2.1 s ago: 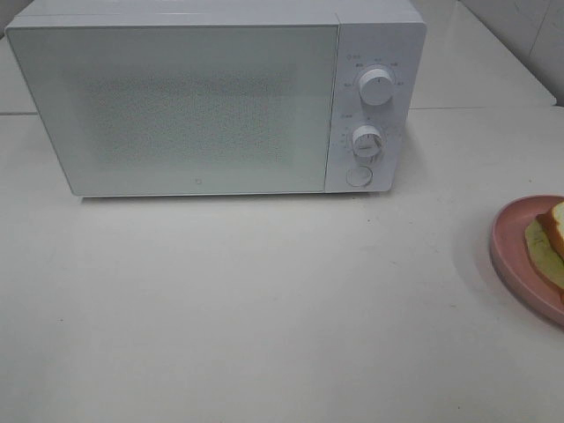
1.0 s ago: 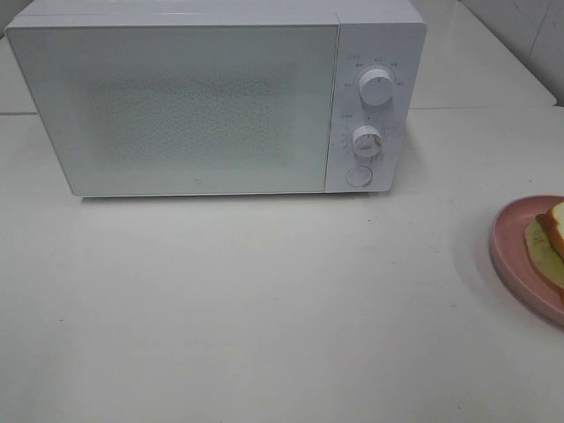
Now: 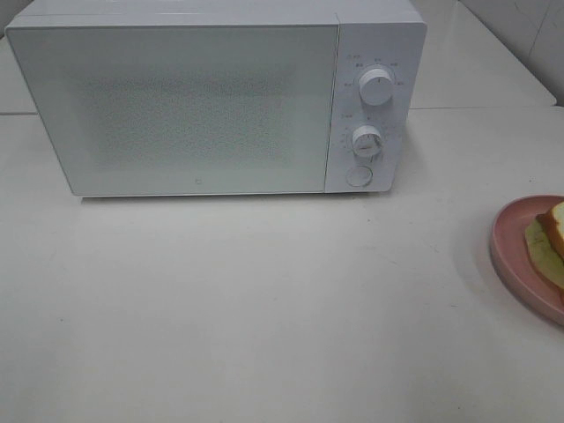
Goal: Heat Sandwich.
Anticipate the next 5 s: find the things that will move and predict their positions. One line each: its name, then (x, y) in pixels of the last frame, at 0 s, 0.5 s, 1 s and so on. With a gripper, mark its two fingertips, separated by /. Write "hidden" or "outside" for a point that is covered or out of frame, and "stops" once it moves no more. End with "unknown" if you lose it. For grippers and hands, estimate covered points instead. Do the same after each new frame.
black robot gripper: outside outside outside (557, 119)/(562, 119) (522, 156)/(528, 156) (467, 178)/(473, 178) (421, 212)/(427, 212) (412, 221)/(418, 222) (415, 220)/(419, 223) (418, 221)/(420, 225) (417, 223)/(418, 228)

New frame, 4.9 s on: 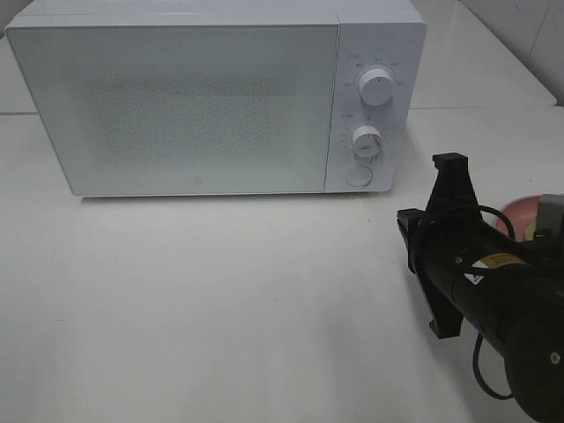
white microwave door: (182, 110) (182, 110) (182, 110) (182, 110) (182, 110) (182, 110) (182, 110) (182, 110) (157, 138) (125, 173) (105, 194)
black robot gripper: (418, 222)/(419, 227) (416, 225)/(417, 230) (395, 204)/(396, 210) (374, 184)/(375, 189) (367, 177)/(367, 182) (364, 175)/(364, 179) (361, 174)/(362, 178) (359, 174)/(360, 179) (357, 174)/(358, 178) stops

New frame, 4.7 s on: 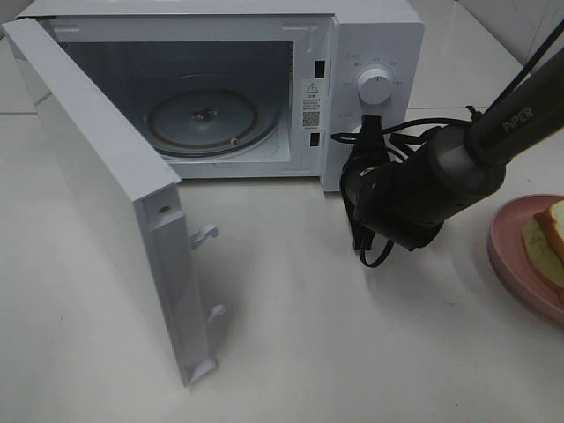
white microwave door: (113, 187) (100, 199) (90, 209) stops
black robot gripper: (354, 172)/(355, 176) (354, 172)/(355, 176) (355, 172)/(356, 176) (360, 172)/(361, 177) (372, 181)/(374, 186) (379, 211)/(382, 215) (385, 242)/(390, 245) (451, 267)/(468, 260) (452, 259)/(511, 240) (464, 277)/(541, 252) (477, 285)/(560, 260)

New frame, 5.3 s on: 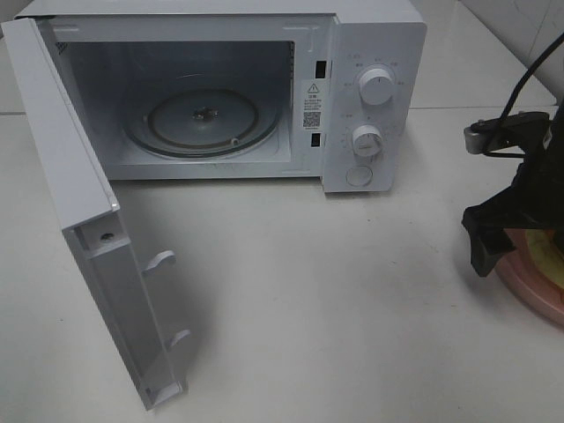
pink plate with sandwich: (548, 258) (548, 258) (548, 258) (550, 261) (550, 261) (550, 261) (550, 261) (553, 255) (553, 253) (551, 261) (544, 273)
black robot gripper: (482, 276)/(562, 252) (468, 295)/(544, 272) (464, 305)/(535, 283) (501, 295)/(513, 283) (502, 294)/(513, 283) (503, 293)/(514, 282) (504, 293)/(515, 282) (514, 293)/(523, 280) (514, 296)/(524, 283) (512, 308)/(521, 294) (505, 326)/(514, 312)

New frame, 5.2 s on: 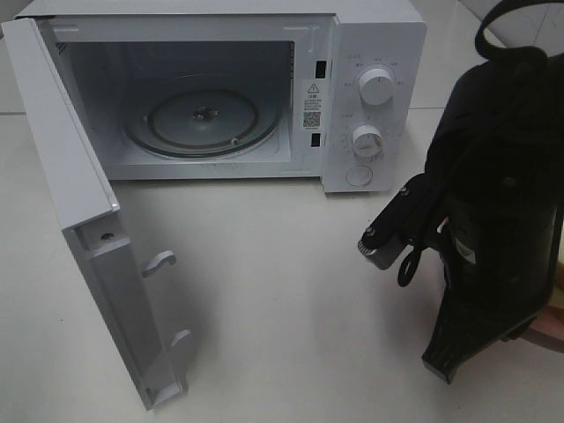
pink plate with sandwich: (542, 278) (520, 294) (476, 282) (419, 256) (377, 238) (347, 226) (306, 213) (293, 213) (268, 189) (254, 181) (230, 164)
black robot gripper: (502, 333)/(511, 319) (480, 354)/(486, 340) (450, 344)/(454, 330) (416, 315)/(418, 301) (391, 294)/(393, 280) (375, 278)/(376, 264) (350, 260)/(352, 247) (345, 250)/(348, 238) (323, 226)/(326, 214) (307, 217)/(310, 204) (277, 199)/(280, 187)

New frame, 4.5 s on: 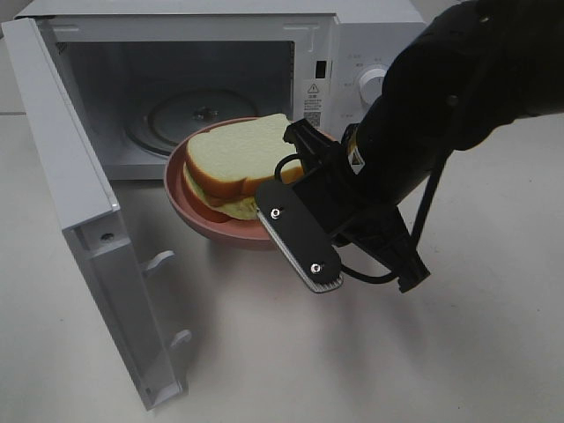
pink plate with sandwich: (254, 181) (230, 164) (206, 147) (197, 135) (191, 123) (188, 114) (189, 109) (192, 107) (198, 112) (201, 117) (201, 117)
black robot gripper: (307, 217)/(310, 204) (277, 199)/(280, 187) (248, 180)/(251, 169) (230, 168)/(232, 158) (215, 158)/(216, 148) (205, 149)/(207, 139) (204, 143)/(206, 134) (207, 140)/(209, 131) (212, 143)/(214, 133) (211, 146)/(214, 129) (217, 147)/(219, 121)

